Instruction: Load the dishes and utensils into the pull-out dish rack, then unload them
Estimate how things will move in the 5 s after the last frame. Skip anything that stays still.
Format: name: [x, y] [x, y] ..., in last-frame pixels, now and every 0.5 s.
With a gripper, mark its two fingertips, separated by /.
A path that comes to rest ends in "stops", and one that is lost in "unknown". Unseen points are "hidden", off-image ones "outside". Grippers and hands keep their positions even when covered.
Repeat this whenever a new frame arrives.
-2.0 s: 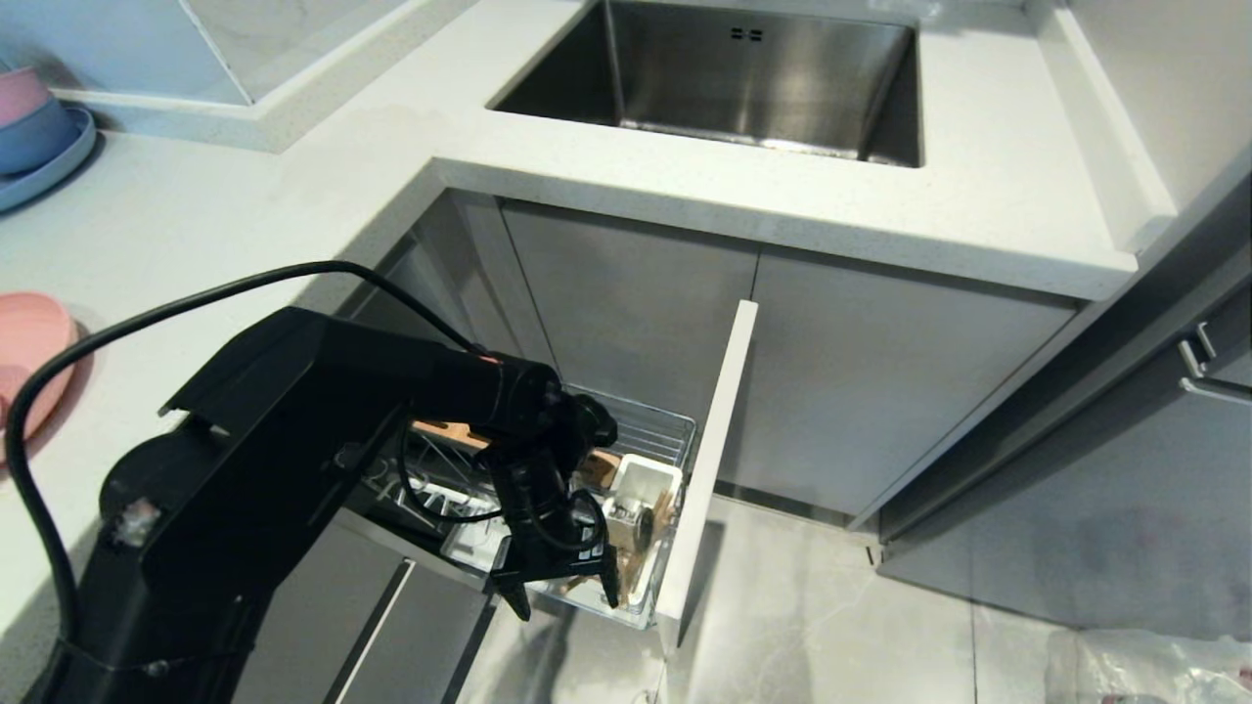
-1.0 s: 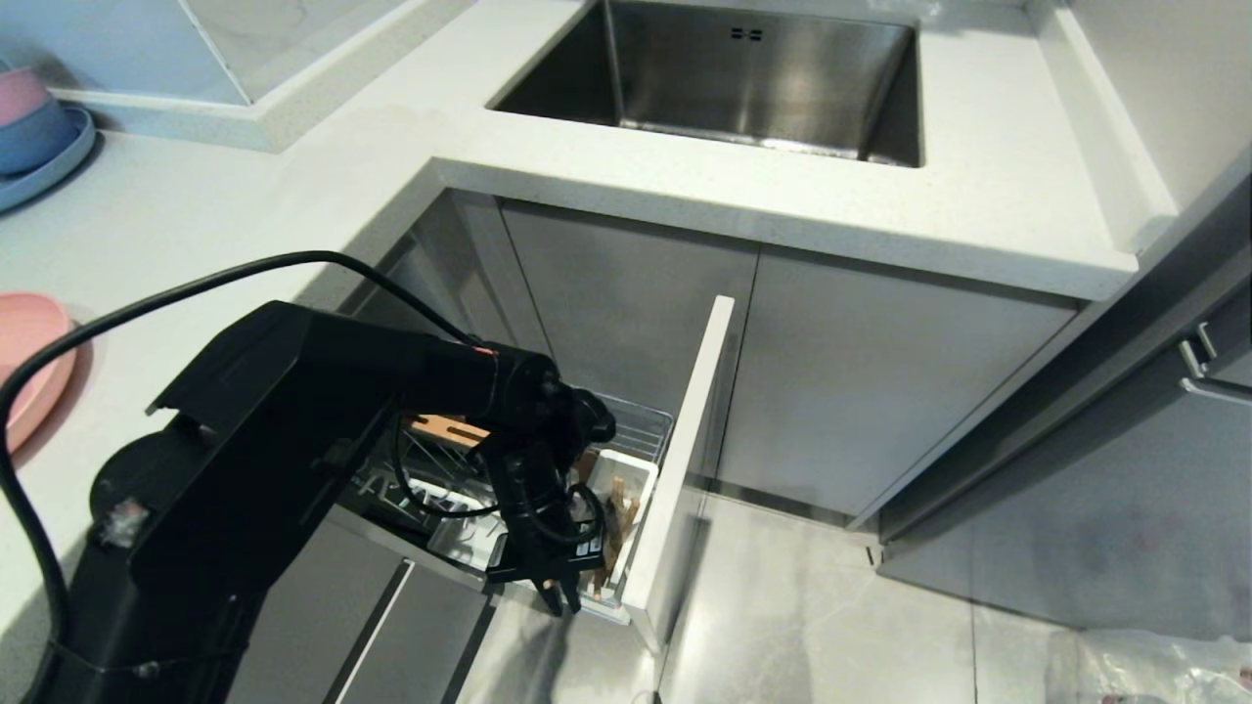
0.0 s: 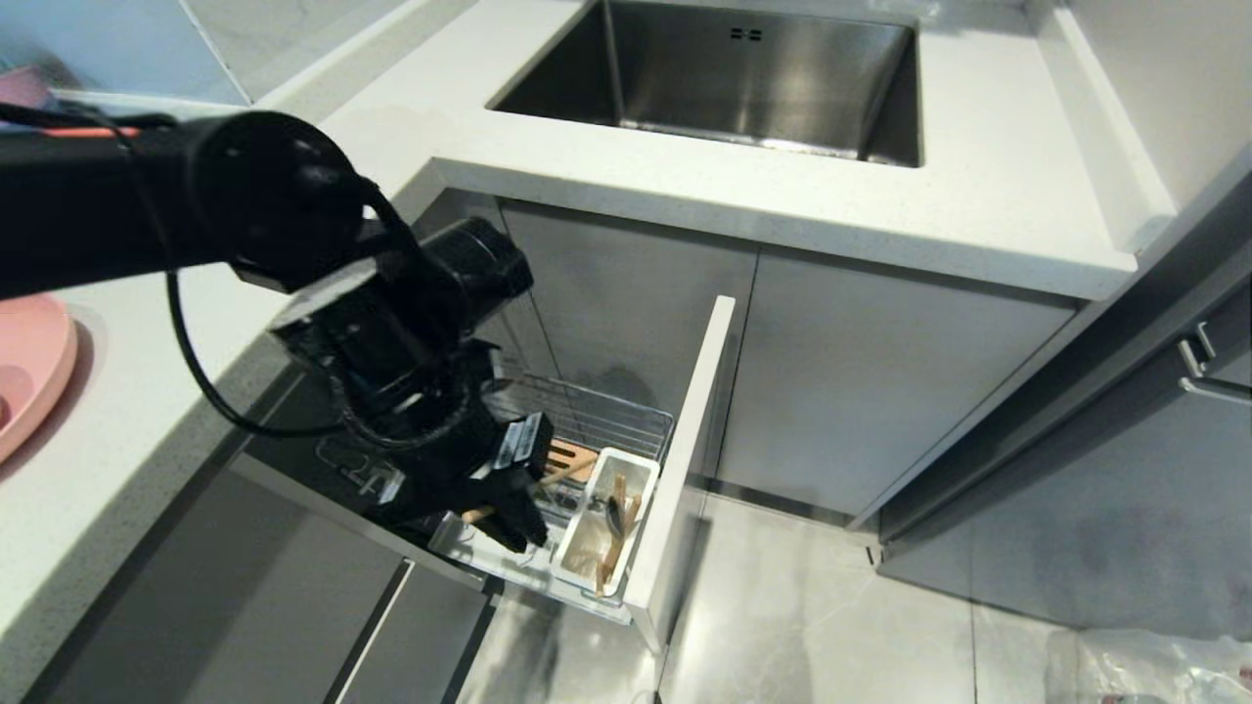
wooden chopstick: [524, 491] [358, 396] hidden hidden hidden hidden hidden hidden hidden hidden [4, 383]
robot's left gripper: [527, 542]/[537, 540] [389, 467]/[401, 462] [19, 290]/[29, 281] outside outside outside outside/[4, 377] outside outside outside/[8, 384] outside/[24, 367]

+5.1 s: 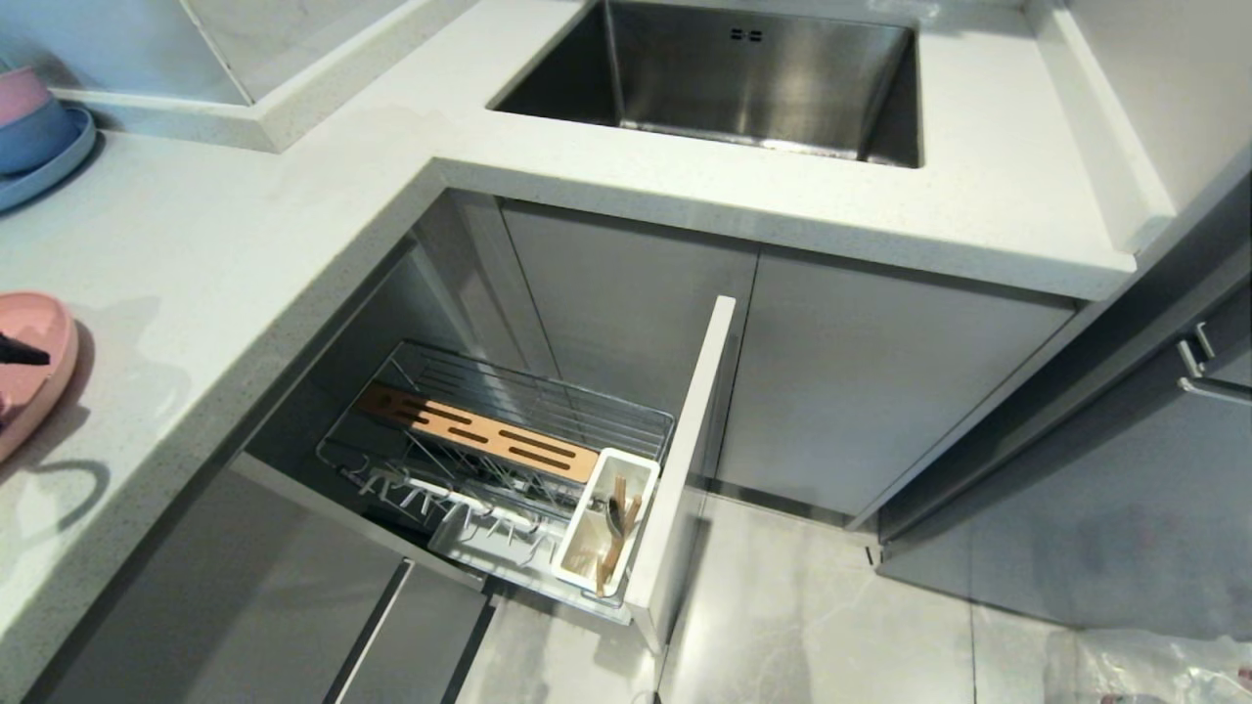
robot's left gripper: outside/[28, 363] outside/[31, 334] outside/[6, 297] outside [195, 157]/[196, 154] [443, 395]/[445, 394] [517, 500]/[519, 500] [531, 569]/[580, 558] [534, 598]/[615, 577] [544, 617]/[635, 590] [548, 630]/[641, 599]

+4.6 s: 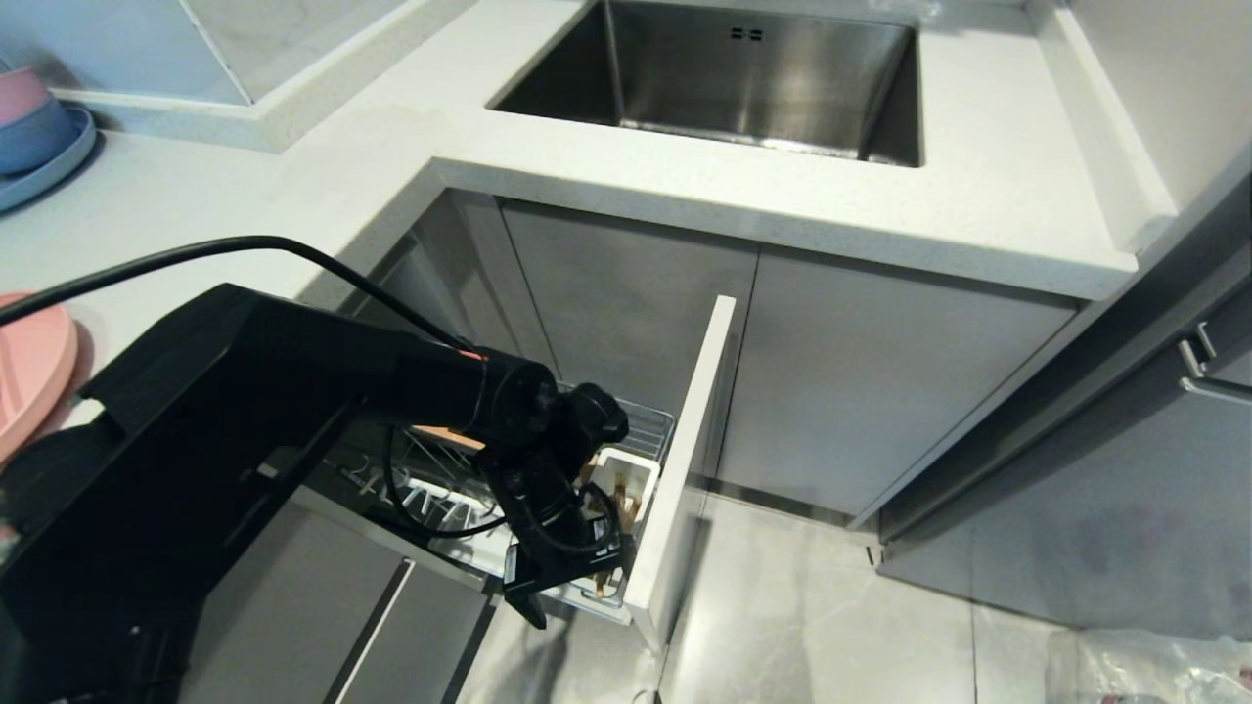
wooden chopstick: [604, 553] [604, 553] [601, 553] [592, 545] [569, 528] [478, 419] [346, 251] [214, 83] hidden hidden hidden
robot's left gripper: [547, 621]/[638, 592] [548, 631]/[642, 601] [579, 623]/[614, 612] [594, 618]/[602, 615] [581, 591]/[589, 587] [573, 556]/[583, 551] [525, 479]/[536, 471] [212, 178]/[215, 158] outside outside outside

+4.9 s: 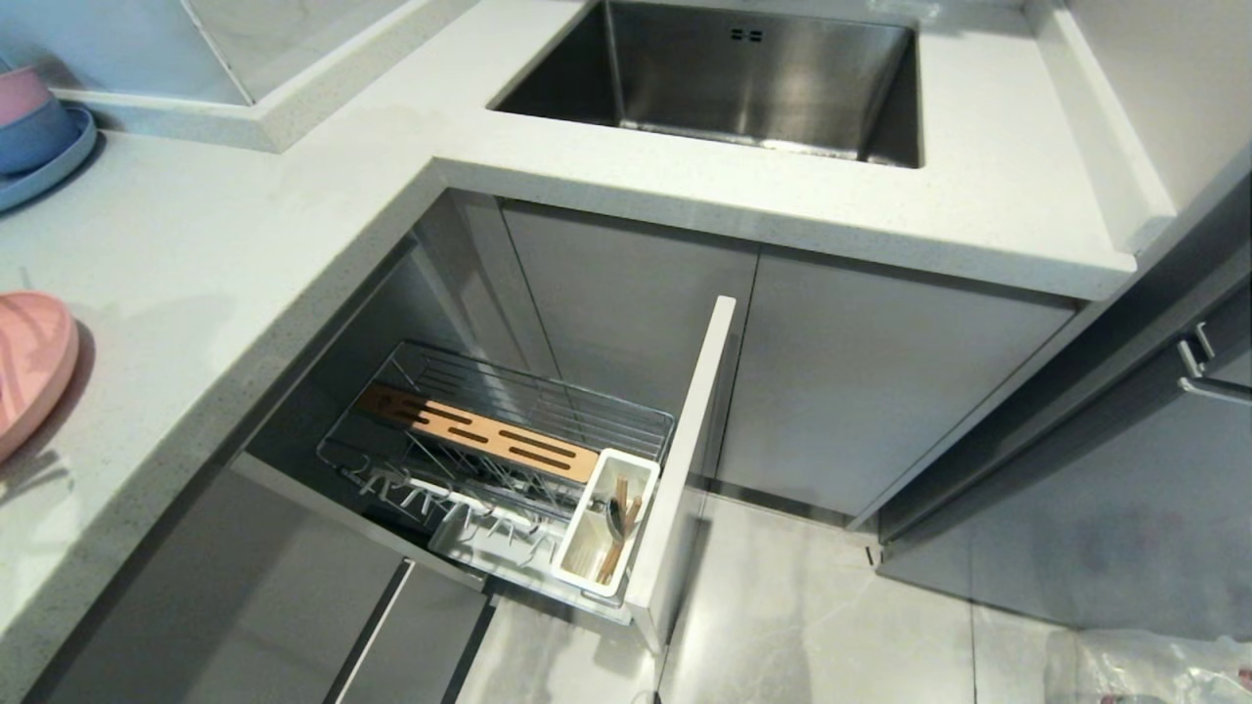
wooden chopstick: hidden hidden hidden hidden [2, 260] hidden [12, 282] [20, 286] stops
robot's left gripper: outside outside outside outside outside outside outside/[4, 352] outside/[19, 341] outside/[13, 316] outside outside

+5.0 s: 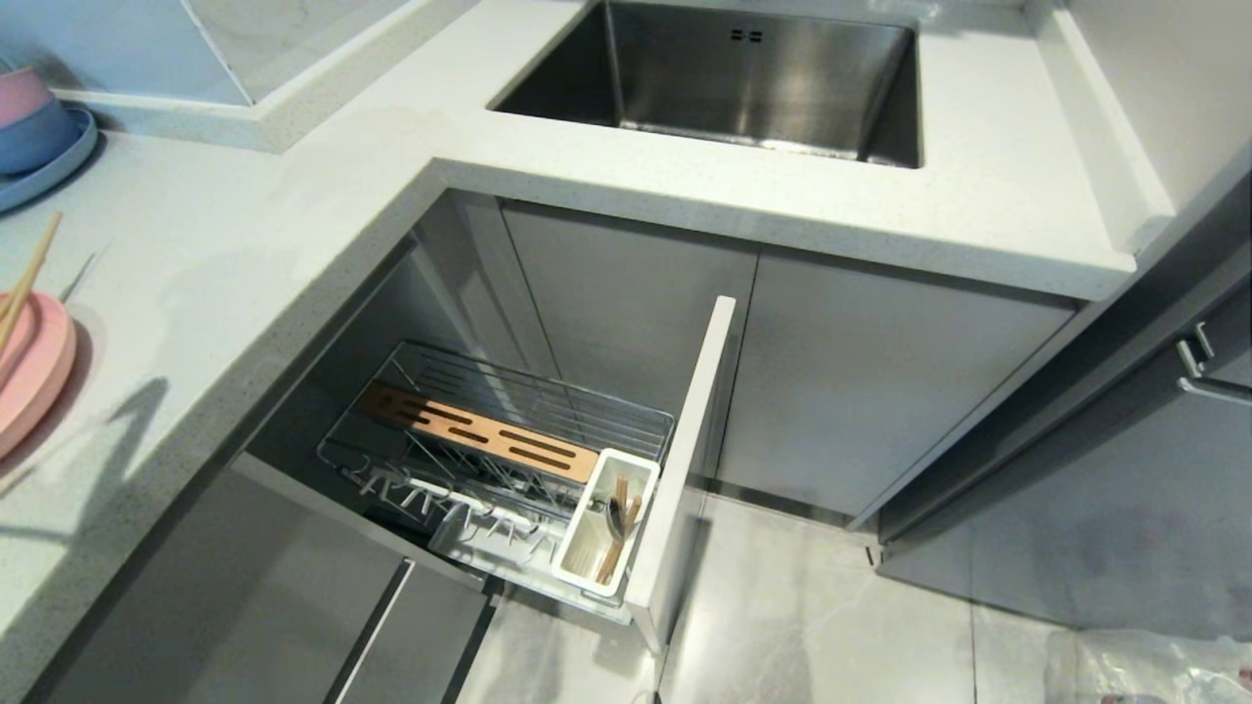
robot's left gripper: outside [202, 153]/[203, 151] [437, 341]/[439, 340] [535, 469]/[537, 468] [581, 516]/[583, 516] [598, 517]/[600, 516] [594, 524]/[619, 512] [573, 533]/[636, 502] [562, 546]/[638, 510] [558, 552]/[638, 514] [592, 537]/[606, 530]

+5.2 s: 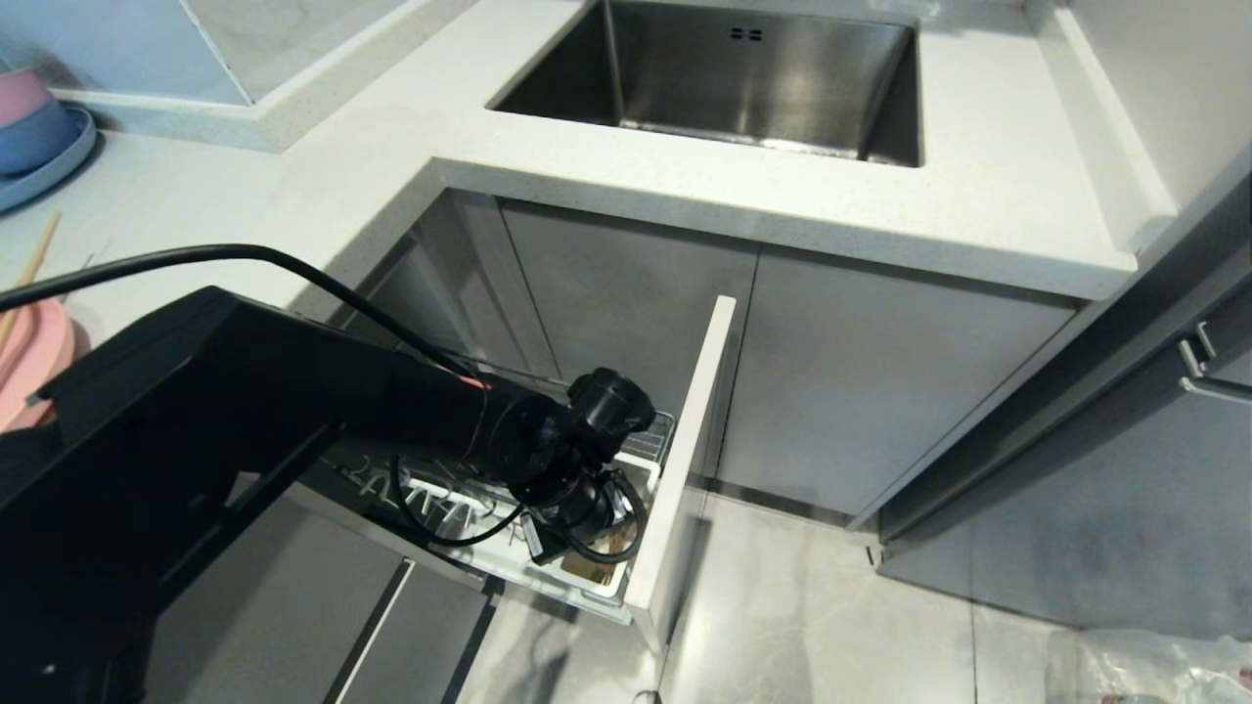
robot's left gripper: [598, 535]/[602, 533] [600, 523]/[603, 521] [591, 505]/[594, 503] [564, 501]/[567, 499] [545, 495]/[548, 494] [524, 477]/[527, 475] [491, 439]/[494, 438] [393, 380]/[397, 378] [44, 226]/[49, 223] outside outside

